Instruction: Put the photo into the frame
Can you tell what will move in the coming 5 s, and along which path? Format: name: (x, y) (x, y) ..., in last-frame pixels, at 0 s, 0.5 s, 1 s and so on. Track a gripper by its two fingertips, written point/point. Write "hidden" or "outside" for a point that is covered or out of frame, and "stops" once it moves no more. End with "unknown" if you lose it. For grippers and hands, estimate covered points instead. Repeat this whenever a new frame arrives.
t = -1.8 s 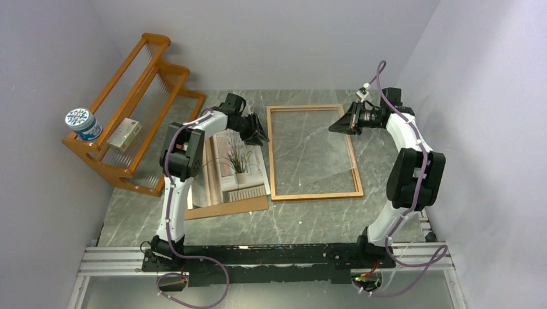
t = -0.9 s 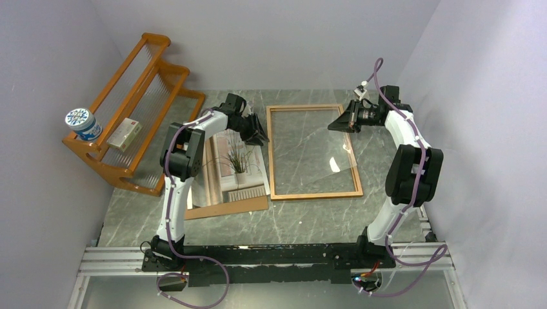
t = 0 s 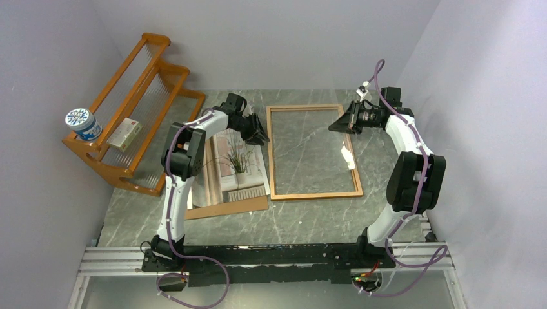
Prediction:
clear glazing sheet: (308, 135) (308, 136) (307, 136) (307, 138) (306, 140) (306, 143) (306, 144) (306, 146) (305, 148) stops
robot's right gripper: (330, 128)/(330, 128) (329, 128)/(329, 128) (328, 128)/(328, 128) (327, 130)/(328, 131) (328, 135)/(328, 135) (327, 139)/(327, 139) (328, 142)/(328, 142) (328, 143)/(328, 143) (327, 146)/(327, 146) (324, 145)/(328, 153) (326, 151)/(326, 152)

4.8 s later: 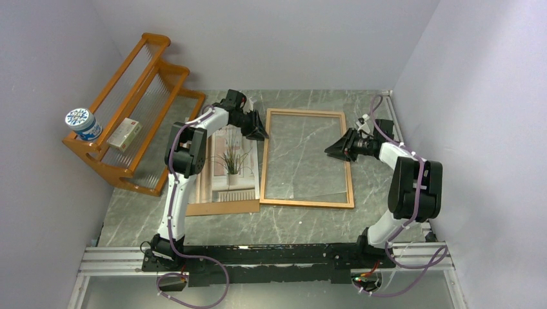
robot's left gripper: (264, 140)/(267, 138) (263, 135)/(266, 134) (263, 134)/(266, 133) (263, 134)/(266, 133) (263, 134)/(266, 133) (262, 134)/(266, 132) (260, 133)/(268, 130) (256, 131)/(267, 127) (257, 133)/(265, 129) (260, 137)/(263, 135) (261, 138)/(264, 135)
robot's right gripper: (326, 150)/(327, 153) (325, 151)/(326, 151) (325, 148)/(325, 148) (324, 146)/(324, 146) (322, 146)/(322, 146) (319, 143)/(324, 150) (318, 144)/(332, 155) (331, 151)/(350, 161) (332, 154)/(348, 163) (330, 156)/(342, 164) (334, 155)/(344, 162)

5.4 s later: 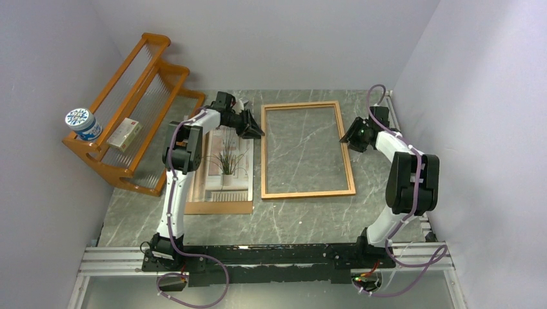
plant photo: (219, 161) (219, 161) (219, 161) (219, 161) (219, 161) (219, 161) (213, 161) (208, 161) stops
robot's left gripper: (262, 138)/(265, 135) (267, 142)/(271, 138) (267, 142)/(272, 138) (264, 141)/(270, 137) (264, 141)/(269, 137) (262, 141)/(268, 138) (254, 141)/(263, 137) (218, 144)/(228, 137) (216, 161)/(226, 154) (219, 163)/(231, 155) (235, 154)/(245, 143)
robot's right gripper: (340, 141)/(348, 146) (336, 143)/(345, 149) (337, 149)/(356, 160) (328, 163)/(350, 166) (336, 165)/(349, 167) (331, 162)/(347, 168) (322, 145)/(343, 150) (262, 152)/(278, 154) (257, 165)/(269, 165) (264, 168)/(265, 168) (261, 164)/(263, 164)

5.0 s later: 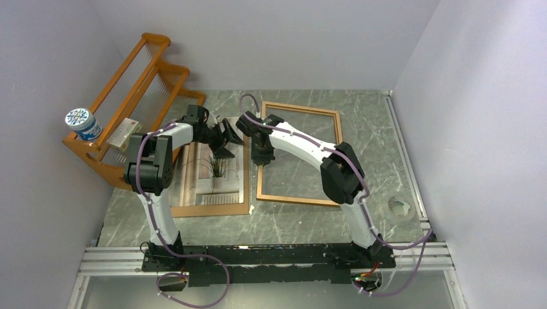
wooden picture frame: (302, 152) (300, 154) (299, 153) (299, 151) (300, 151) (300, 151) (298, 149) (294, 145) (295, 141) (292, 143) (287, 140)
clear glazing sheet: (302, 152) (300, 154) (299, 153) (299, 151) (300, 151) (300, 151) (298, 149) (294, 145) (295, 141) (292, 143) (287, 140)
robot's left gripper: (234, 155)/(245, 144) (252, 147)/(259, 136) (263, 145)/(266, 140) (265, 143)/(266, 140) (265, 141)/(266, 138) (265, 142)/(266, 139) (264, 139)/(266, 136) (269, 142)/(273, 135) (274, 127)/(274, 124) (272, 130)/(272, 127) (263, 134)/(263, 130)
robot's right gripper: (261, 164)/(263, 164) (260, 168)/(262, 168) (259, 167)/(261, 167) (252, 166)/(271, 165) (316, 147)/(336, 157) (330, 156)/(350, 168) (326, 151)/(342, 164) (322, 150)/(337, 163) (320, 150)/(334, 163) (318, 149)/(331, 163) (319, 149)/(321, 159)

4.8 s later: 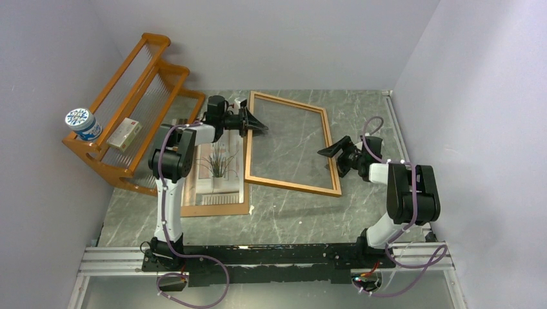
wooden picture frame: (291, 143) (285, 139) (285, 140) (284, 140) (283, 143) (284, 144) (285, 144) (285, 142) (285, 137) (284, 131) (273, 126)
clear glazing sheet: (291, 143) (285, 139) (285, 140) (284, 140) (283, 143) (284, 144) (285, 144) (285, 142) (285, 137) (284, 131) (273, 126)
robot's left gripper: (268, 132)/(268, 129) (260, 136)/(261, 133) (258, 141)/(261, 136) (256, 148)/(261, 139) (250, 151)/(261, 140) (244, 150)/(257, 140) (242, 150)/(256, 140) (239, 148)/(253, 139) (247, 143)/(254, 132) (249, 128)/(250, 124) (239, 113)/(240, 110)
robot's right gripper: (318, 152)/(325, 165) (322, 137)/(320, 145) (322, 135)/(319, 142) (320, 132)/(316, 144) (315, 146)/(316, 149) (314, 146)/(316, 152) (315, 148)/(316, 151) (317, 146)/(318, 149) (318, 138)/(318, 141) (318, 140)/(317, 143) (315, 145)/(312, 156)

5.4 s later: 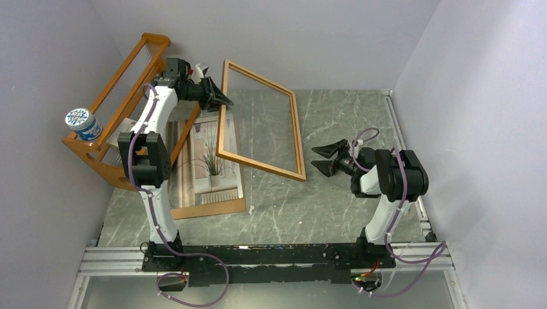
wooden picture frame: (261, 120) (247, 123) (237, 125) (235, 127) (236, 128) (238, 127) (242, 126) stops
clear glazing sheet: (261, 120) (247, 123) (237, 125) (235, 127) (236, 128) (238, 127) (242, 126) stops
robot's left gripper: (231, 107)/(233, 103) (220, 110)/(223, 107) (212, 110)/(216, 108) (212, 110)/(216, 108) (214, 113)/(223, 105) (222, 111)/(232, 97) (227, 110)/(232, 101) (229, 111)/(233, 102) (228, 113)/(233, 104) (226, 116)/(233, 104) (230, 110)/(233, 105)
robot's right gripper: (313, 148)/(312, 160) (295, 140)/(304, 149) (273, 150)/(283, 154) (265, 152)/(275, 155) (264, 155)/(269, 157) (264, 155)/(269, 157) (263, 155)/(269, 157) (262, 149)/(271, 156) (262, 146)/(272, 156) (262, 146)/(272, 156) (263, 142)/(273, 152)

